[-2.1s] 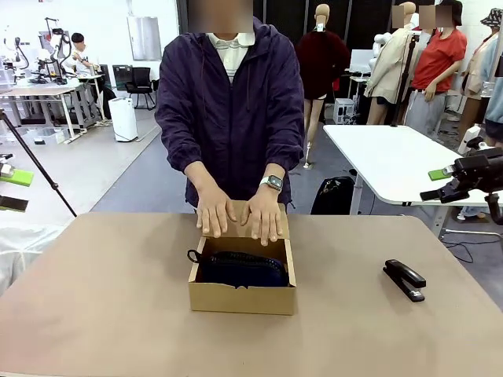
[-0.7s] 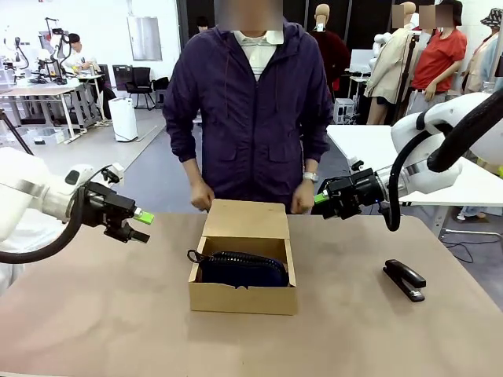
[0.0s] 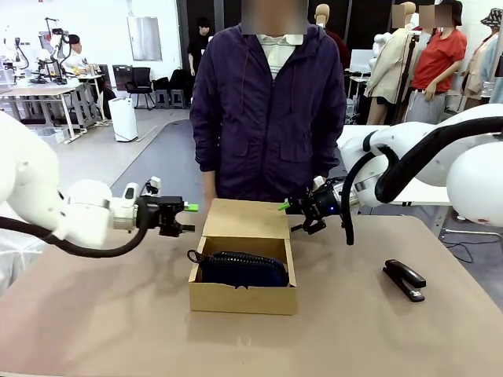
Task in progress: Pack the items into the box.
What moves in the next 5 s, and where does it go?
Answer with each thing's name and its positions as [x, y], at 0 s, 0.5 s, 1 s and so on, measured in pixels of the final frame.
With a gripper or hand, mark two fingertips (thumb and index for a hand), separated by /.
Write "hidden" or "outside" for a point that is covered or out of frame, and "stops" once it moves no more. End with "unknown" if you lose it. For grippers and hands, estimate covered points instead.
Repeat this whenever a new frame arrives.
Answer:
brown cardboard box with hinged lid: [244, 259] [244, 259] [244, 259] [244, 255] [244, 249] [244, 243] [244, 244] [244, 243] [244, 248] [244, 256] [245, 267]
hand on the left: [214, 208]/[210, 218] [209, 208]/[206, 218] [204, 209]/[201, 219] stops
hand on the right: [314, 210]/[318, 219] [310, 210]/[314, 219] [306, 209]/[309, 219] [305, 209]/[308, 219] [304, 209]/[307, 219] [304, 209]/[307, 219] [304, 209]/[307, 219] [304, 209]/[307, 219] [304, 209]/[307, 219] [302, 211]/[306, 220] [301, 213]/[306, 221]
robot's left gripper: [196, 210]/[192, 228] [211, 208]/[208, 226] [214, 204]/[211, 221] [216, 206]/[215, 216] [218, 200]/[217, 206] [218, 190]/[218, 195] [218, 193]/[217, 198] [215, 197]/[216, 200] [212, 199]/[215, 200] [209, 210]/[212, 208] [202, 232]/[209, 226]
robot's right gripper: [293, 229]/[281, 208] [287, 233]/[277, 208] [289, 228]/[282, 202] [282, 225]/[277, 209] [280, 222]/[276, 210] [280, 209]/[279, 198] [279, 214]/[278, 202] [279, 213]/[278, 204] [279, 209]/[282, 203] [282, 218]/[286, 216] [281, 229]/[286, 230]

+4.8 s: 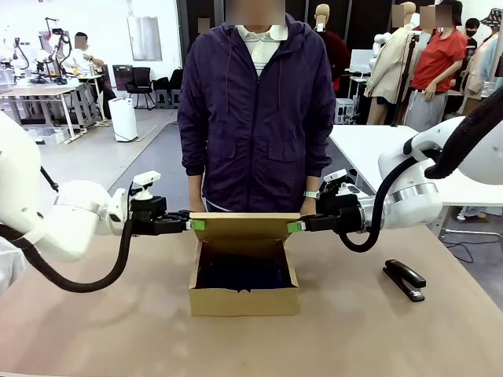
brown cardboard box with hinged lid: [244, 264] [245, 272] [245, 275] [245, 278] [245, 279] [245, 279] [245, 279] [245, 279] [245, 279] [244, 278] [241, 275]
hand on the left: [204, 210]/[200, 220] [206, 211]/[201, 221] [206, 211]/[201, 221] [206, 211]/[201, 221] [206, 211]/[201, 221] [206, 211]/[201, 221] [208, 211]/[203, 219] [212, 211]/[205, 217] [217, 219]/[211, 230] [218, 246]/[211, 260] [212, 277]/[203, 290]
hand on the right: [301, 213]/[306, 221] [301, 213]/[306, 221] [301, 213]/[306, 221] [301, 213]/[306, 221] [301, 213]/[306, 221] [301, 213]/[306, 221] [294, 213]/[300, 219] [286, 212]/[293, 218] [277, 218]/[286, 230] [271, 245]/[280, 261] [273, 276]/[276, 291]
robot's left gripper: [206, 225]/[211, 221] [193, 237]/[205, 227] [155, 240]/[173, 221] [171, 225]/[179, 199] [201, 279]/[214, 251] [202, 285]/[217, 260] [191, 245]/[204, 225] [127, 187]/[143, 197] [89, 202]/[95, 224] [93, 198]/[100, 219] [93, 198]/[100, 219]
robot's right gripper: [283, 227]/[287, 227] [281, 231]/[289, 232] [304, 226]/[313, 227] [283, 220]/[293, 227] [268, 247]/[280, 264] [268, 245]/[276, 263] [276, 219]/[282, 230] [334, 214]/[333, 200] [393, 211]/[393, 182] [383, 212]/[384, 184] [384, 212]/[385, 184]

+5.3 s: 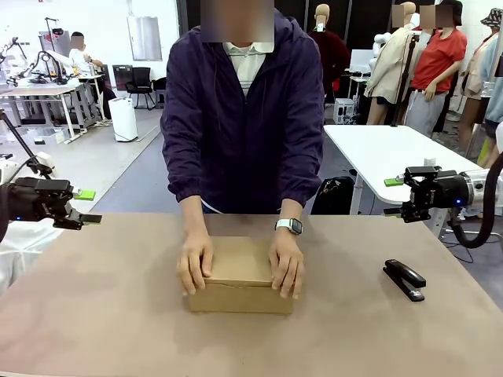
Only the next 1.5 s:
hand on the left: [207, 275]/[203, 287] [207, 244]/[194, 257] [207, 221]/[193, 230] [207, 212]/[200, 218]
hand on the right: [274, 274]/[274, 288] [285, 251]/[296, 266] [289, 227]/[301, 239] [284, 213]/[290, 218]

